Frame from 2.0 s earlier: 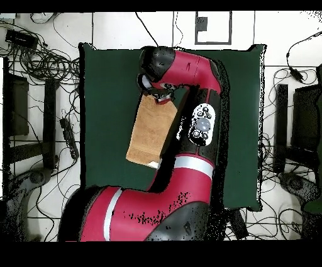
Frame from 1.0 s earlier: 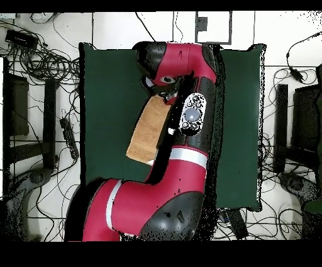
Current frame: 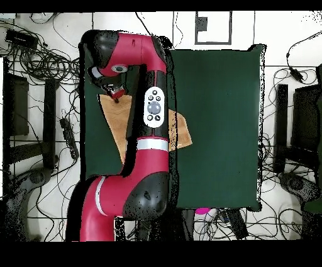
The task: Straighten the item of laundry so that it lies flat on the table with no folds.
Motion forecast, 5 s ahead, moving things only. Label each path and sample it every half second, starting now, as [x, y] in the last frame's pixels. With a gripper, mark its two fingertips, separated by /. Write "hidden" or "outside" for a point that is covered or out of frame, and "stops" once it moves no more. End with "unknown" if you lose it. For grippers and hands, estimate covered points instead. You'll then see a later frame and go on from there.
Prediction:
tan towel: [144, 126] [145, 122] [149, 123] [151, 120] [154, 118] [154, 118] [152, 117] [146, 114] [143, 107] stops
gripper: [119, 97]/[119, 97] [135, 85]/[135, 85] [144, 97]/[144, 97] [158, 98]/[158, 98] [168, 91]/[168, 91] [157, 94]/[157, 94] [129, 108]/[129, 108] [117, 98]/[117, 98] [137, 70]/[137, 70] [133, 88]/[133, 88] [121, 109]/[121, 109]

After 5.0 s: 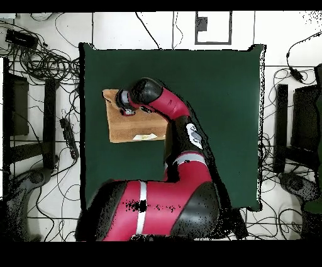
tan towel: [142, 109] [142, 110] [143, 111] [143, 111] [143, 111] [143, 111] [143, 113] [143, 119] [144, 119] [144, 112] [143, 109]
gripper: [121, 109]/[121, 109] [120, 109]/[120, 109] [126, 126]/[126, 126] [133, 122]/[133, 122] [149, 94]/[149, 94] [144, 97]/[144, 97] [137, 111]/[137, 111] [123, 126]/[123, 126] [120, 115]/[120, 115] [144, 83]/[144, 83] [133, 78]/[133, 78]

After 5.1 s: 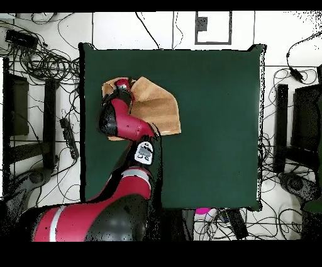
gripper: [134, 78]/[134, 78] [144, 78]/[144, 78] [149, 81]/[150, 87] [160, 93]/[162, 103] [168, 85]/[171, 95] [203, 67]/[208, 76] [217, 55]/[222, 65] [191, 79]/[194, 91] [166, 92]/[168, 103] [150, 78]/[154, 89] [147, 78]/[152, 88]

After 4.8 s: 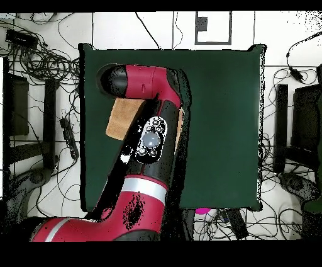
gripper: [149, 74]/[153, 85] [149, 84]/[153, 93] [158, 95]/[162, 104] [162, 110]/[165, 120] [165, 112]/[167, 123] [166, 111]/[169, 122] [168, 114]/[171, 124] [167, 117]/[169, 127] [168, 124]/[171, 133] [168, 128]/[171, 137] [168, 134]/[171, 143]

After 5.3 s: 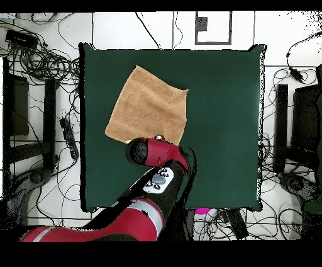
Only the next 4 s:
tan towel: [148, 112] [152, 113] [152, 114] [154, 117] [155, 121] stops
gripper: [170, 144]/[172, 153] [171, 151]/[173, 160] [171, 152]/[173, 161] [171, 155]/[173, 164] [171, 160]/[174, 169] [172, 158]/[175, 167] [172, 154]/[175, 163] [175, 135]/[178, 145] [191, 95]/[195, 106]

